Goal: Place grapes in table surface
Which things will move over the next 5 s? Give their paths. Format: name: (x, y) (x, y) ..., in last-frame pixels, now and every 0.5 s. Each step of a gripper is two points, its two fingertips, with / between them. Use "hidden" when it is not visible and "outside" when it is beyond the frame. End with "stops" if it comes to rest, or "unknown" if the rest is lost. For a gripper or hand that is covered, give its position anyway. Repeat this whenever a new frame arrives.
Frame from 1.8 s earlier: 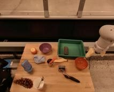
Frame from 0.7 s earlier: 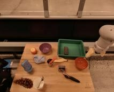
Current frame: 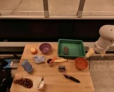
robot's right gripper: (88, 56)/(102, 55) (88, 56)/(102, 55) (83, 55)/(95, 52) (69, 56)/(79, 51) (53, 64)/(62, 56) (47, 68)/(56, 58) (47, 68)/(56, 58) (44, 65)/(53, 55) (31, 60)/(40, 49) (24, 64)/(31, 53) (24, 67)/(31, 54)

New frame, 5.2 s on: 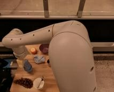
bunch of dark red grapes: (24, 83) (24, 83) (24, 83) (24, 83) (24, 83) (24, 83) (24, 83) (24, 83) (24, 83) (23, 85) (23, 81)
robot's right gripper: (24, 67)/(30, 55) (23, 73)/(31, 61) (21, 80)/(30, 67) (19, 85)/(29, 73) (19, 89)/(28, 76) (19, 88)/(28, 76) (19, 87)/(28, 75) (21, 89)/(30, 77) (24, 87)/(29, 81) (26, 84)/(27, 84) (26, 80)/(26, 79)

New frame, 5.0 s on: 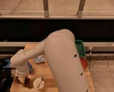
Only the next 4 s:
bunch of dark red grapes: (23, 81) (23, 74) (27, 64) (33, 62) (39, 66) (43, 70) (43, 72) (43, 72) (45, 72)
robot's right gripper: (26, 80)/(26, 79) (25, 73)/(26, 72) (28, 62)/(29, 62) (35, 59)/(36, 59) (41, 65)/(42, 65) (45, 70)/(45, 69) (42, 73)/(48, 70) (40, 73)/(50, 68) (39, 72)/(49, 65)

